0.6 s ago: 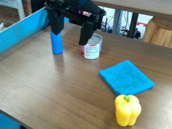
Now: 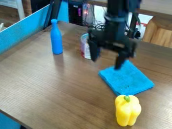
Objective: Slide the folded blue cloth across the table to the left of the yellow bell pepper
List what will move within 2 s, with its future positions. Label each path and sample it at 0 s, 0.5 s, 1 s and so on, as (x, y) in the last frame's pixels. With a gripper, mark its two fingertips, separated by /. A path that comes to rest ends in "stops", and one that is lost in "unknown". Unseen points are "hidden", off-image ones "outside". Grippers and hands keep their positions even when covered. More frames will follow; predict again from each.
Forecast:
folded blue cloth: (126, 79) (125, 79) (119, 81) (97, 84) (68, 89)
black robot gripper: (94, 61)/(117, 69) (118, 75)/(138, 85) (114, 78)/(133, 87) (95, 82)/(114, 90) (64, 83)/(84, 90)

